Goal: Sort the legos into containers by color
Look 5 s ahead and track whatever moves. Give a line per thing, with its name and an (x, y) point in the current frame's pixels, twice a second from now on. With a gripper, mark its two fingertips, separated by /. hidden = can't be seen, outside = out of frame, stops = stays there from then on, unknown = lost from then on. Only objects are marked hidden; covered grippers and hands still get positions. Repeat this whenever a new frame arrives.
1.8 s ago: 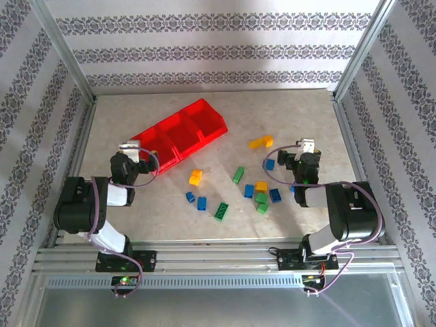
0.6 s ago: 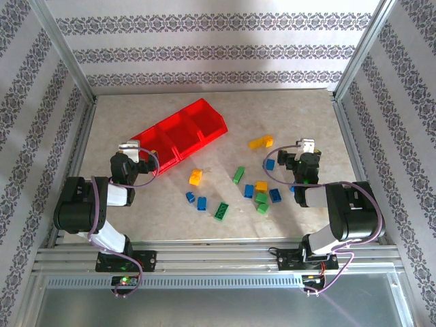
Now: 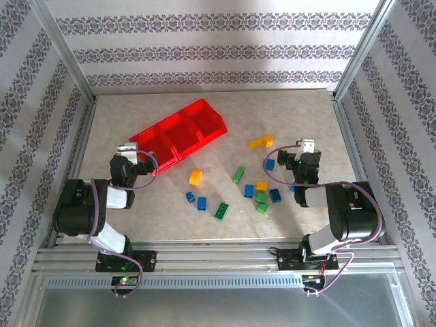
red three-compartment tray: (178, 136) (178, 136) (178, 136) (178, 136) (184, 138) (192, 140) (198, 141) stops
robot's left gripper: (127, 153)/(150, 153) (114, 140)/(138, 135) (143, 133)/(166, 127) (156, 140)/(174, 136) (166, 142)/(176, 141) (176, 145)/(186, 144) (179, 146)/(189, 145) (180, 144)/(190, 144) (174, 136)/(193, 136) (158, 136)/(183, 135) (153, 140)/(178, 140)
robot's right gripper: (285, 148)/(309, 150) (295, 141)/(320, 146) (299, 143)/(324, 152) (297, 154)/(321, 164) (293, 156)/(316, 166) (289, 159)/(313, 169) (287, 158)/(311, 168) (283, 157)/(305, 167) (280, 151)/(300, 159) (269, 134)/(286, 140) (265, 130)/(280, 136)

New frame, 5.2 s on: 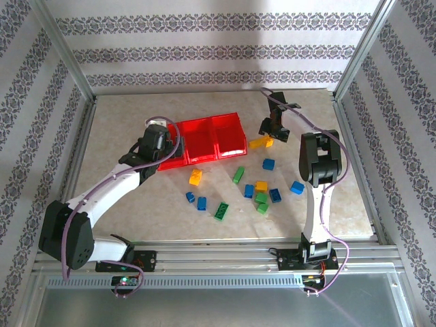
small yellow brick: (268, 141) (271, 146) (277, 150) hidden hidden hidden hidden hidden (227, 137) stops
robot's left gripper: (153, 141)/(178, 141) (153, 141)/(178, 141) (153, 141)/(178, 141) (155, 142)/(180, 142) (155, 143)/(180, 142) (152, 147)/(177, 146) (152, 148)/(176, 146) (152, 148)/(176, 146) (154, 148)/(179, 147) (165, 156)/(189, 157) (177, 170)/(200, 174)
robot's right gripper: (266, 134)/(280, 138) (269, 144)/(281, 149) (273, 149)/(280, 152) (272, 140)/(279, 142) (236, 131)/(243, 131) (226, 137)/(232, 137) (224, 138)/(233, 138) (225, 137)/(234, 137) (231, 138)/(243, 138) (244, 151)/(261, 153) (255, 164)/(277, 168)

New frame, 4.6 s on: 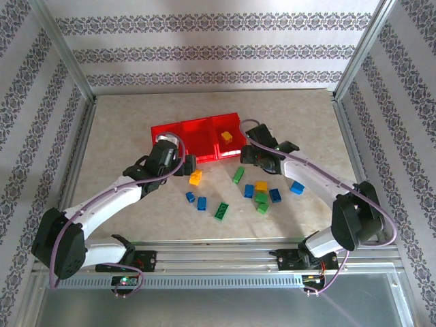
robot's left gripper: (167, 158)/(191, 160) (178, 173)/(201, 177) (174, 188)/(196, 190) (174, 190)/(194, 190) (176, 194)/(193, 194) (177, 195)/(192, 195) (176, 195)/(193, 195) (181, 198)/(190, 198) (180, 197)/(186, 197) (167, 160)/(172, 159) (167, 142)/(172, 141)
robot's right gripper: (247, 155)/(265, 157) (255, 164)/(279, 170) (259, 167)/(283, 173) stops

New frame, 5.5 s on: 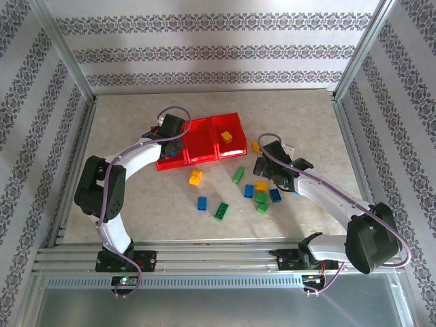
robot's left gripper: (167, 144)/(174, 143) (167, 142)/(175, 141) (186, 170)/(201, 173) (193, 192)/(209, 196) (192, 200)/(207, 204) (192, 202)/(204, 206) (195, 202)/(202, 204) (184, 182)/(192, 183) (165, 155)/(173, 155) (166, 143)/(173, 142) (164, 140)/(171, 139)
robot's right gripper: (262, 167)/(286, 175) (261, 166)/(285, 173) (261, 166)/(285, 173) (261, 166)/(285, 173) (262, 165)/(286, 173) (262, 166)/(286, 174) (262, 166)/(286, 174) (262, 167)/(286, 174) (261, 167)/(285, 174) (262, 158)/(284, 164) (261, 150)/(276, 152)

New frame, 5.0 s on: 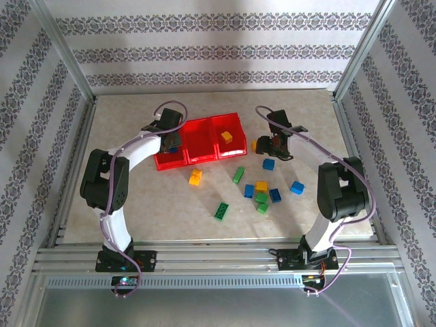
long yellow brick: (258, 146) (258, 146) (258, 146) (259, 146) (261, 145) (263, 145) hidden hidden (227, 142) stops
robot's left gripper: (164, 140)/(171, 139) (162, 140)/(172, 138) (161, 137)/(172, 135) (159, 137)/(174, 133) (150, 141)/(173, 134) (148, 144)/(171, 138) (151, 144)/(173, 137) (152, 144)/(174, 138) stops
robot's right gripper: (261, 150)/(277, 152) (255, 149)/(271, 151) (255, 148)/(269, 150) (257, 146)/(268, 148) (259, 144)/(264, 145) (262, 147)/(265, 147) (247, 138)/(251, 138) (232, 137)/(235, 137) (226, 140)/(229, 140) (223, 140)/(230, 140) (227, 135)/(236, 135)

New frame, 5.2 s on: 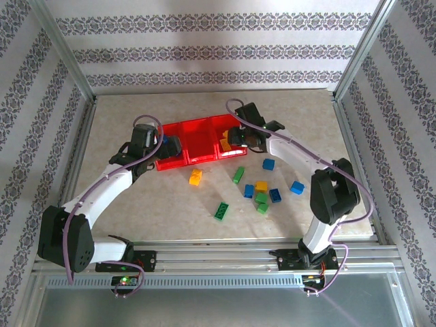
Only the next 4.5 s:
robot's left gripper: (153, 149)/(176, 143) (157, 153)/(179, 148) (158, 155)/(180, 150) (159, 156)/(181, 151) (159, 156)/(181, 151) (157, 155)/(180, 151) (149, 156)/(173, 151) (134, 160)/(158, 152) (128, 167)/(152, 157) (129, 167)/(152, 157)
robot's right gripper: (233, 138)/(243, 138) (247, 151)/(261, 153) (259, 160)/(276, 164) (263, 161)/(283, 167) (260, 161)/(277, 165) (264, 163)/(273, 166) (247, 157)/(256, 158) (198, 137)/(208, 136) (173, 141)/(182, 138) (167, 144)/(177, 140)

